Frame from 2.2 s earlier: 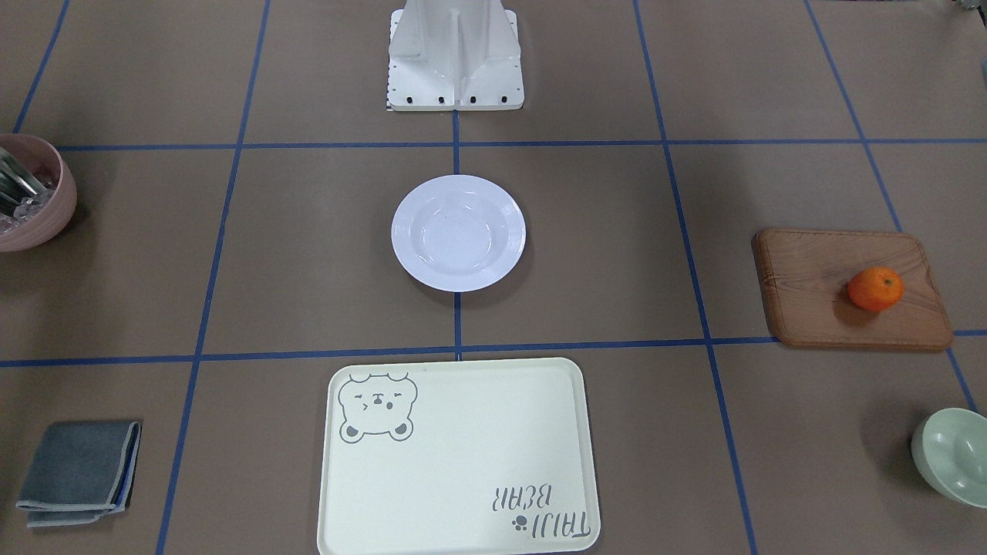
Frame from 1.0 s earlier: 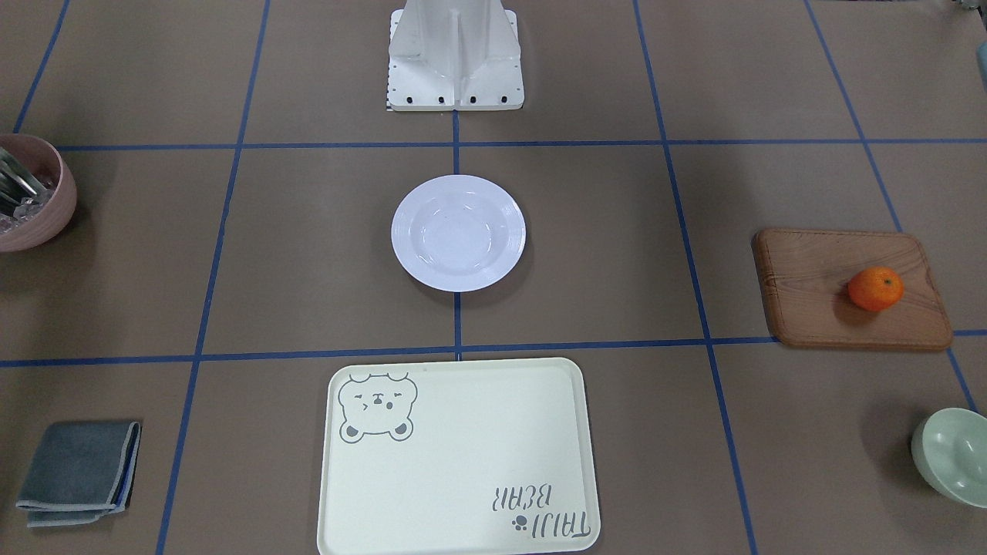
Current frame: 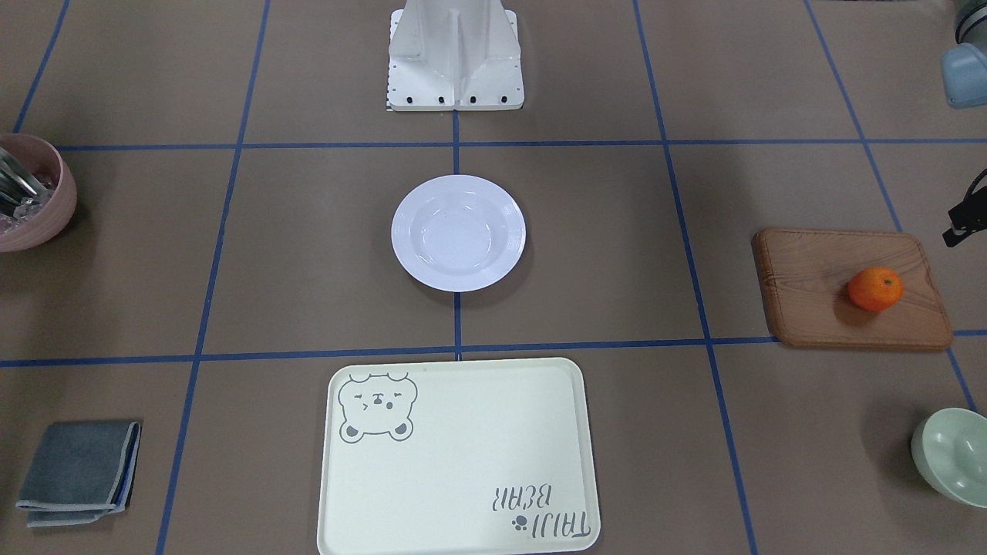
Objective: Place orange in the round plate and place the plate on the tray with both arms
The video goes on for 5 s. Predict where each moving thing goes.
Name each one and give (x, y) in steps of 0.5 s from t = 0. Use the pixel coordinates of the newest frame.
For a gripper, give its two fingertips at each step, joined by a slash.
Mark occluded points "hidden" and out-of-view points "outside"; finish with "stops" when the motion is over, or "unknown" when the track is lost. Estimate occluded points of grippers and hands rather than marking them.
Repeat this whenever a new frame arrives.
orange: (874, 288) (874, 288) (874, 288) (874, 288) (874, 288) (874, 288) (874, 288) (837, 288) (798, 288) (705, 273) (594, 252)
robot's left gripper: outside/(950, 241) outside/(937, 251) (947, 277)/(889, 278) (926, 284)/(870, 283) (918, 287)/(863, 286) (909, 290)/(855, 290) (907, 291)/(854, 291) (889, 291)/(849, 292) (840, 287)/(799, 291) (684, 276)/(644, 285) (562, 247)/(519, 258)

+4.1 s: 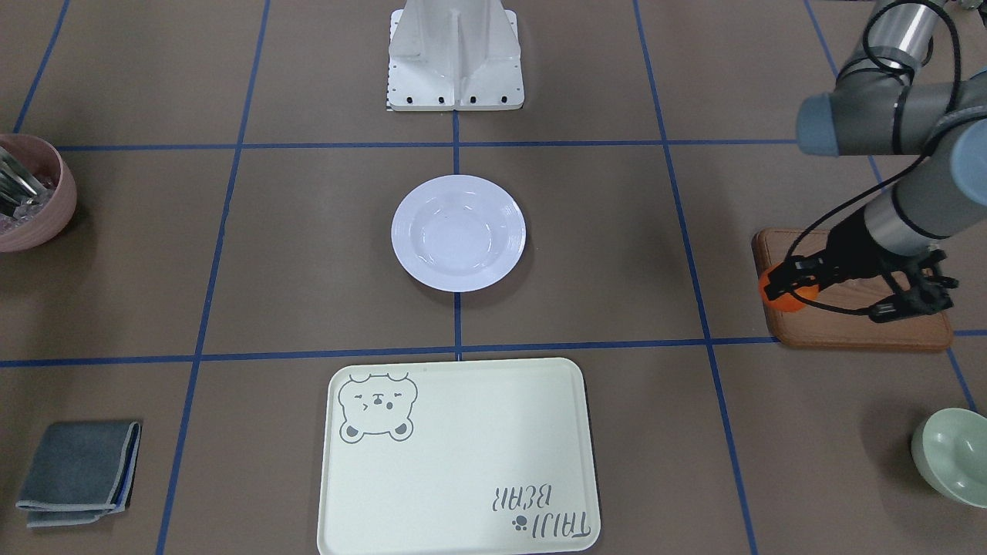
orange: (788, 288) (677, 268) (566, 247) (480, 231) (469, 231) (457, 231) stops
robot's left gripper: (812, 287)/(772, 293) (645, 268)/(605, 278) (542, 240)/(499, 250) (497, 221)/(456, 230) (478, 225)/(439, 235) (476, 226)/(438, 235) (477, 224)/(437, 234) (485, 219)/(434, 230) (585, 220)/(528, 228) (704, 248)/(643, 253) (780, 261)/(716, 266)
robot's right gripper: outside outside outside outside outside outside outside outside (96, 277)/(32, 285) (277, 265)/(225, 265) (365, 228)/(326, 229)

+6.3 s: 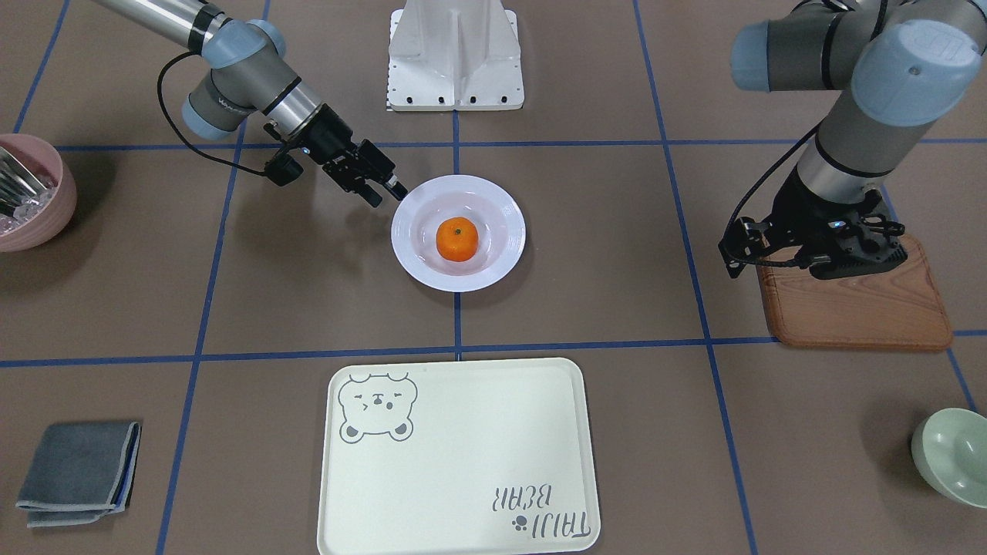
orange: (456, 239) (456, 239) (458, 240) (463, 241) (467, 244) (476, 244) (485, 244) (480, 281) (469, 337) (459, 393) (460, 426)
white round plate: (458, 233) (458, 233) (460, 233) (465, 235) (467, 236) (468, 234) (469, 232) (462, 267) (453, 320) (443, 373) (445, 404)
robot's left gripper: (796, 264)/(733, 271) (797, 264)/(733, 272) (797, 264)/(733, 272) (796, 263)/(732, 271) (795, 263)/(731, 270) (794, 262)/(731, 269) (794, 260)/(730, 267) (795, 258)/(730, 264) (797, 255)/(732, 262) (801, 247)/(736, 253) (803, 242)/(738, 248)
robot's right gripper: (402, 196)/(378, 202) (415, 195)/(394, 203) (413, 202)/(392, 209) (414, 207)/(399, 212) (410, 210)/(407, 211) (416, 205)/(414, 206) (414, 196)/(414, 197) (409, 202)/(408, 203) (398, 248)/(397, 249) (387, 313)/(387, 313) (408, 348)/(407, 348)

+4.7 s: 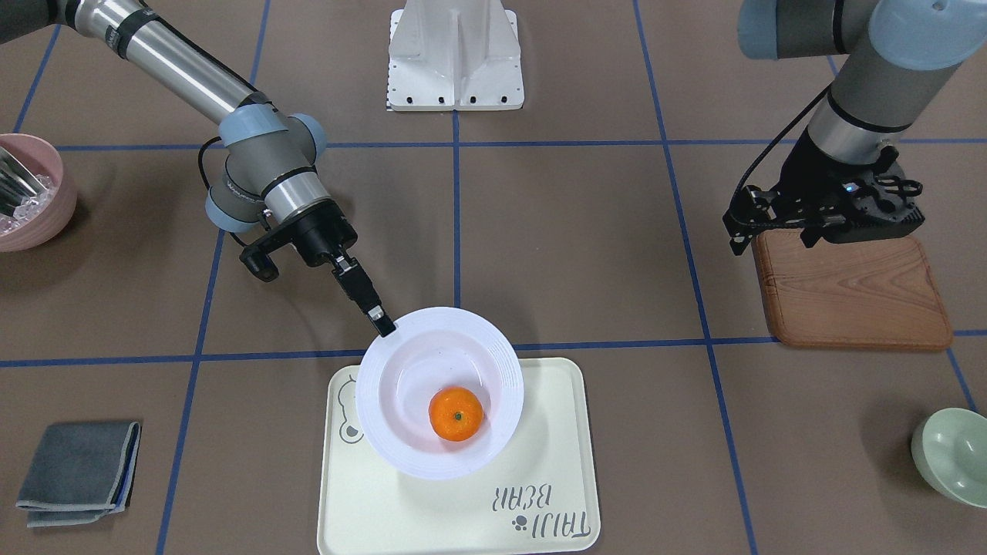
orange: (455, 413) (463, 432) (470, 450) (467, 447) stops
white round plate: (440, 392) (448, 411) (456, 429) stops
robot's left gripper: (802, 243)/(737, 249) (805, 242)/(739, 248) (808, 240)/(742, 246) (811, 237)/(745, 244) (814, 236)/(747, 243) (814, 237)/(748, 244) (823, 240)/(755, 245) (862, 254)/(789, 252) (935, 265)/(857, 258) outside/(917, 266) outside/(967, 270)
robot's right gripper: (390, 329)/(390, 329) (414, 354)/(413, 354) (417, 365)/(416, 365) (417, 366)/(416, 365) (423, 352)/(410, 348) (421, 301)/(403, 304) (412, 256)/(373, 264) (353, 266)/(298, 275) (227, 275)/(164, 289) (85, 263)/(15, 283) outside

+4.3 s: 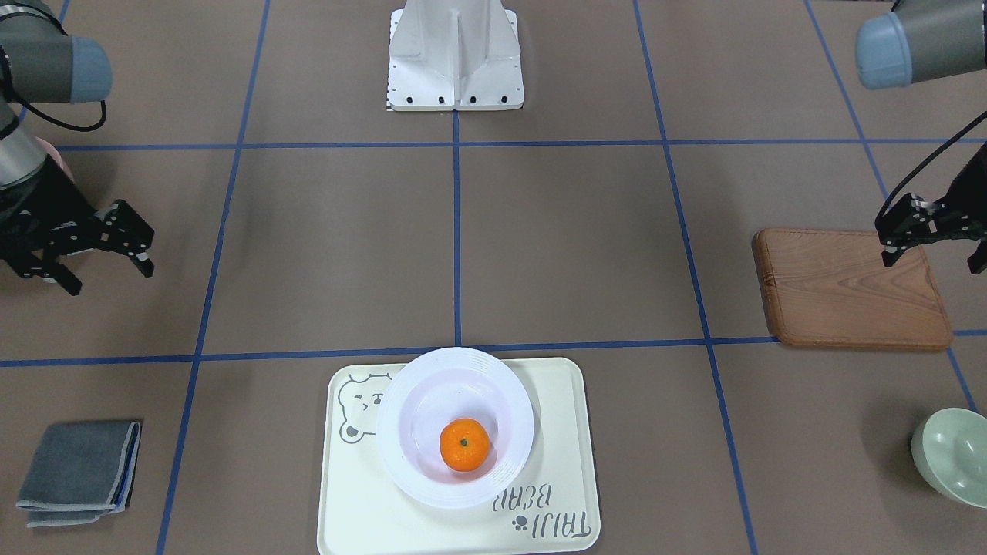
robot's left gripper: (968, 268)/(889, 261) outside/(946, 273) outside/(985, 266) outside outside/(982, 254) outside/(966, 219) stops
robot's right gripper: (152, 271)/(86, 289) (18, 251)/outside outside outside outside outside outside outside stops

